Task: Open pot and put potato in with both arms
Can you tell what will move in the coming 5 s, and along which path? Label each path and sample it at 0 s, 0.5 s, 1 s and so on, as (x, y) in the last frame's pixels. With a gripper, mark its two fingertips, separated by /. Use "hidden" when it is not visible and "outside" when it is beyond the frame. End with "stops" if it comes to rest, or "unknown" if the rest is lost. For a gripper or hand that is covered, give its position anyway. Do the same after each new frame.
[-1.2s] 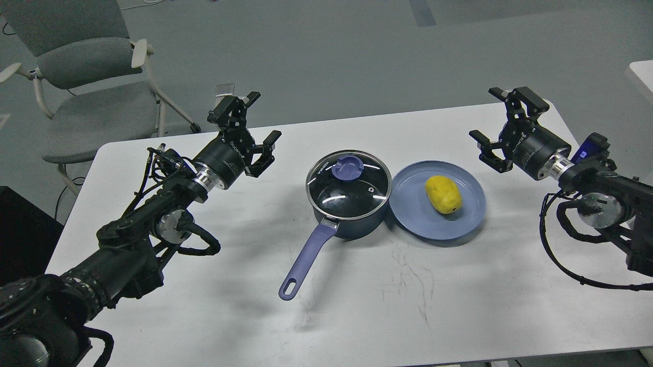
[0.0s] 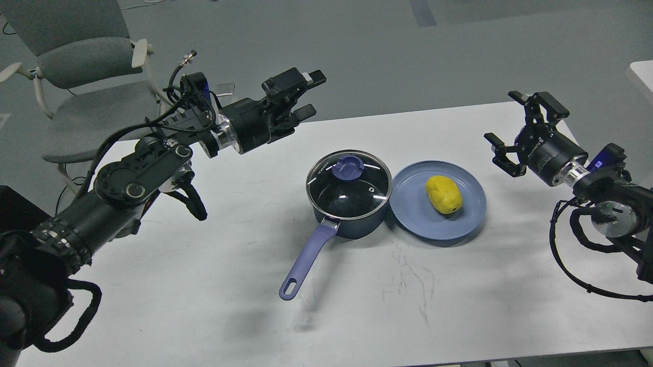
glass lid with blue knob: (349, 183) (349, 183) (349, 183) (349, 183) (342, 166) (285, 186) (228, 214) (192, 233) stops
robot's left gripper: (324, 74)/(317, 106) (363, 159)/(335, 142) (368, 180)/(342, 157) (368, 184)/(351, 167) (362, 167)/(353, 158) (262, 157)/(253, 149) (207, 213)/(196, 207) (206, 228)/(184, 217) (207, 211)/(178, 204) (197, 98)/(195, 130) (198, 87)/(198, 121)
robot's right gripper: (509, 94)/(485, 133) (513, 93)/(489, 132) (513, 93)/(489, 132) (515, 93)/(490, 132) (515, 93)/(491, 132) (515, 93)/(490, 132) (514, 97)/(491, 135) (516, 96)/(492, 135) (522, 93)/(498, 132) (487, 38)/(489, 78) (448, 162)/(479, 150)

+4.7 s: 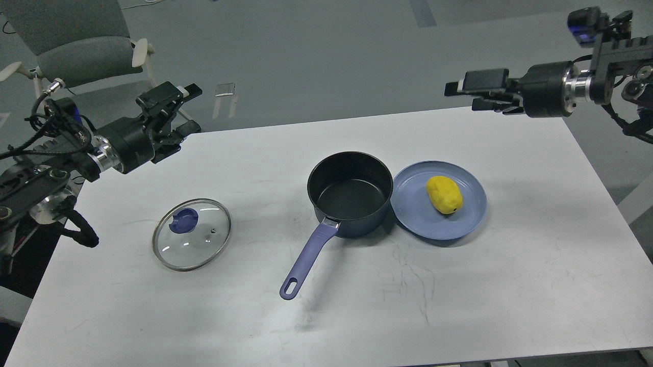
yellow potato: (444, 194) (444, 194) (444, 194) (424, 187) (379, 166) (348, 149) (362, 160) (362, 172) (360, 181) (344, 190) (352, 197)
robot's right gripper: (444, 103)/(471, 114) (443, 184)/(471, 164) (439, 204)/(466, 182) (437, 210)/(449, 200) (424, 173)/(432, 166) (348, 163)/(356, 155) (363, 173)/(372, 166) (361, 186)/(374, 177) (355, 188)/(376, 173) (351, 185)/(378, 165) (346, 124)/(376, 122)

